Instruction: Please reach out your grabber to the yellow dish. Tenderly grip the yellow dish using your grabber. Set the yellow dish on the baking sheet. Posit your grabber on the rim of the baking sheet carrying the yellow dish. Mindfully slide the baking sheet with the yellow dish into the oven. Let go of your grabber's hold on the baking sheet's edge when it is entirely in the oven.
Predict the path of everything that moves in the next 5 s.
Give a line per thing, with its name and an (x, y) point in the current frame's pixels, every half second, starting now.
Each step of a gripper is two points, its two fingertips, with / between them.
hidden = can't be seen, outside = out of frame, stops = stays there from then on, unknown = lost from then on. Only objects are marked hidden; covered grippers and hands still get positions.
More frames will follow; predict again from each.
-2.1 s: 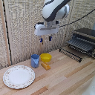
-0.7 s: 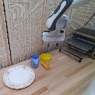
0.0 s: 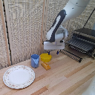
yellow dish: (46, 58) (46, 58) (46, 58) (46, 56) (46, 54) (49, 45) (54, 38) (62, 31) (69, 31) (74, 35) (77, 38)
gripper: (58, 54)/(50, 54) (56, 58)/(49, 59) (54, 59)/(49, 59) (52, 59)/(50, 59) (52, 55)/(52, 55) (55, 46)/(55, 46) (59, 38)/(59, 38) (68, 32)/(67, 32) (75, 32)/(75, 32) (80, 36)/(80, 36) (83, 39)/(83, 39)

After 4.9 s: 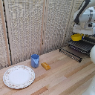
yellow dish: (77, 37) (77, 39) (77, 41) (77, 42) stops
gripper: (83, 38)/(83, 38) (84, 40)/(83, 40) (84, 41)/(83, 41) (84, 42)/(82, 41) (85, 35)/(77, 34) (86, 31)/(78, 30) (87, 29)/(78, 28) (91, 27)/(82, 27) (94, 26)/(85, 28) (92, 27)/(82, 30) (89, 27)/(80, 30)

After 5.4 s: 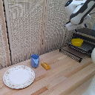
gripper: (86, 27)/(77, 31) (84, 27)/(77, 32) (81, 28)/(74, 34) (77, 30)/(72, 36) (74, 33)/(70, 40) (71, 39)/(69, 45) (72, 43)/(70, 50) (76, 44)/(74, 50) (76, 46)/(74, 50) (74, 48)/(74, 48) (74, 47)/(74, 48)

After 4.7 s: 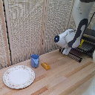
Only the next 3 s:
yellow dish: (78, 42) (78, 42) (80, 40) hidden hidden hidden hidden
gray ribbed baking sheet: (82, 44) (83, 44) (85, 42) hidden hidden hidden hidden
gripper: (74, 47)/(74, 48) (74, 47)/(74, 47) (77, 44)/(76, 45) (79, 45)/(79, 45) (82, 43)/(82, 43) stops

